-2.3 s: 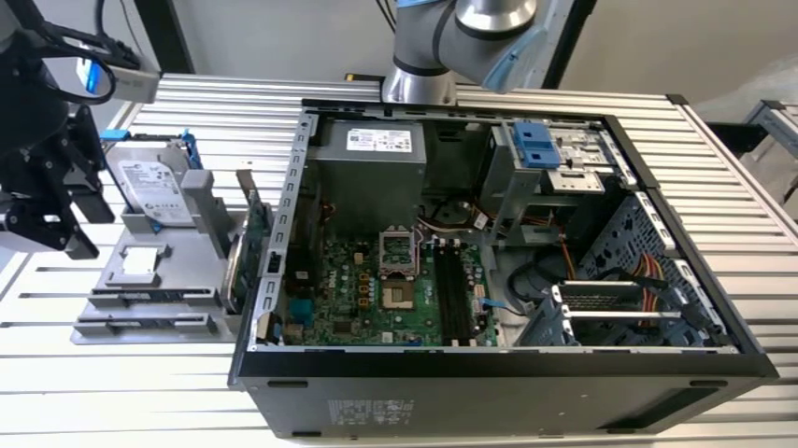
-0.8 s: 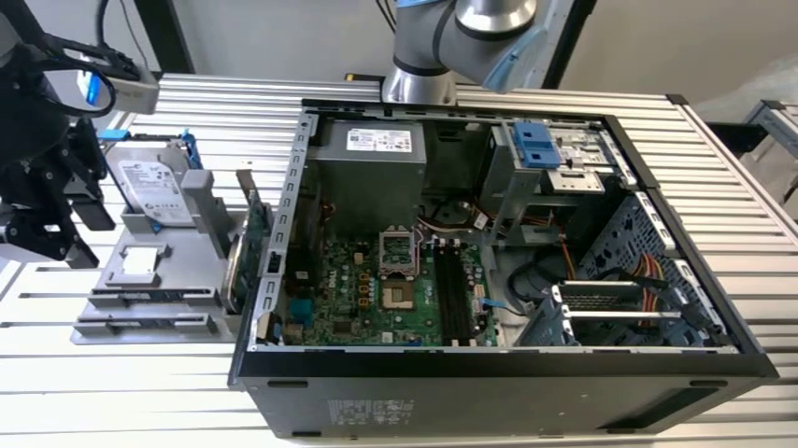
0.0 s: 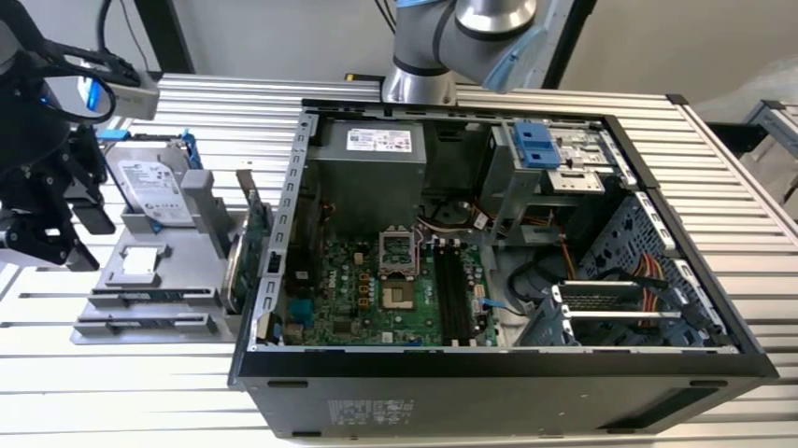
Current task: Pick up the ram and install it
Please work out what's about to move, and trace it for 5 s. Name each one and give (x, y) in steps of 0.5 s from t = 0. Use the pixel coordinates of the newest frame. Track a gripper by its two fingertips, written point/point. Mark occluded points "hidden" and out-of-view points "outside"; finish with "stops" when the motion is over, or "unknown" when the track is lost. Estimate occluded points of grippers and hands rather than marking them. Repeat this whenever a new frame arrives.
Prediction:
black two-finger gripper: (94, 269)/(110, 231) (94, 271)/(110, 234) (94, 274)/(110, 236) (94, 277)/(110, 240) (94, 282)/(110, 244) (94, 285)/(110, 247) (94, 288)/(110, 250) (94, 291)/(111, 252) stops

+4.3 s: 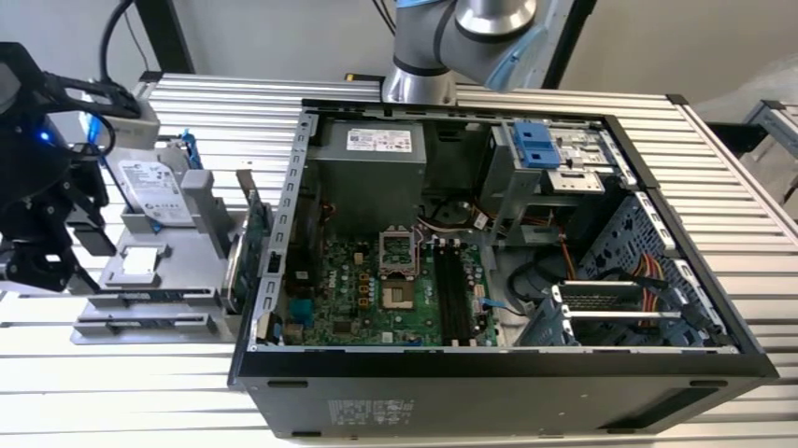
black two-finger gripper: (95, 292)/(112, 254) (96, 294)/(114, 255) (98, 295)/(116, 256) (100, 296)/(118, 257) (102, 297)/(120, 259) (105, 297)/(122, 260) (107, 298)/(124, 261) (109, 298)/(126, 261) (111, 299)/(128, 262) stops

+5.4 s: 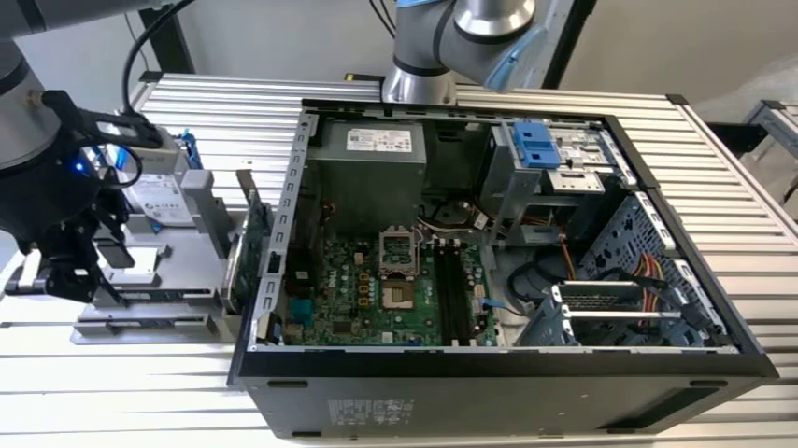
black two-finger gripper: (116, 304)/(131, 266) (117, 305)/(132, 269) (118, 307)/(133, 271) (119, 309)/(133, 274) (120, 311)/(134, 276) (121, 313)/(135, 278) (123, 314)/(137, 281) (125, 316)/(138, 282) (126, 317)/(140, 284) stops

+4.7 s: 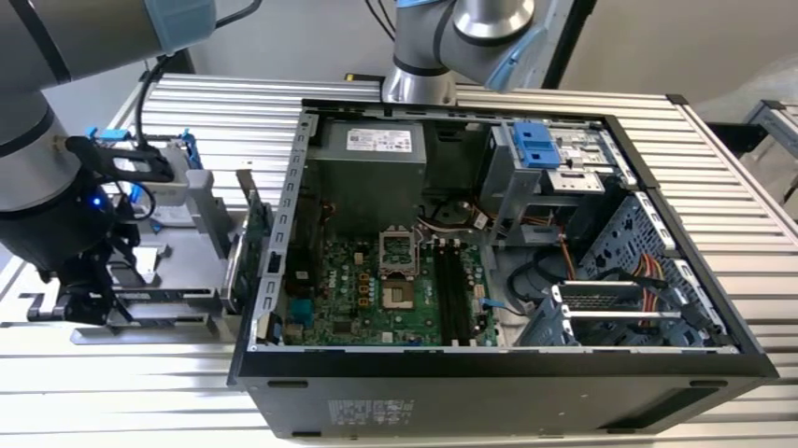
black two-finger gripper: (128, 320)/(142, 286) (130, 321)/(144, 288) (131, 323)/(145, 289) (132, 324)/(146, 290) (134, 324)/(148, 292) (136, 325)/(149, 293) (137, 326)/(151, 294) (139, 326)/(152, 294) stops

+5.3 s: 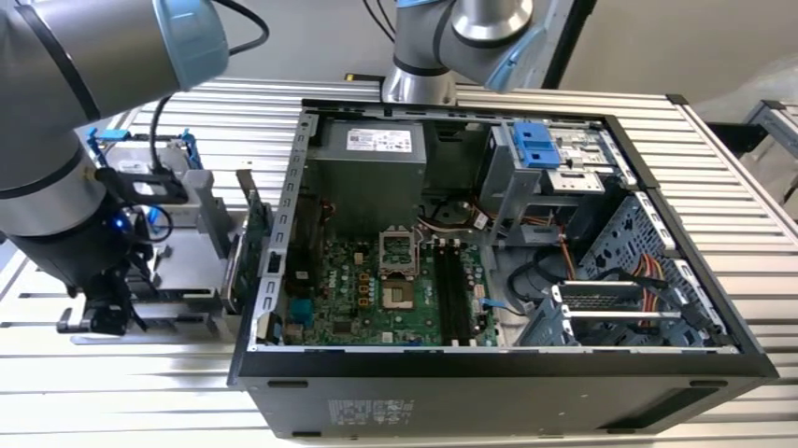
black two-finger gripper: (143, 330)/(156, 297) (145, 331)/(157, 299) (146, 332)/(158, 300) (147, 333)/(159, 302) (148, 335)/(160, 302) (149, 335)/(160, 304) (150, 337)/(161, 305) (150, 338)/(162, 306) (152, 337)/(162, 307) (153, 333)/(161, 311) (155, 330)/(161, 314)

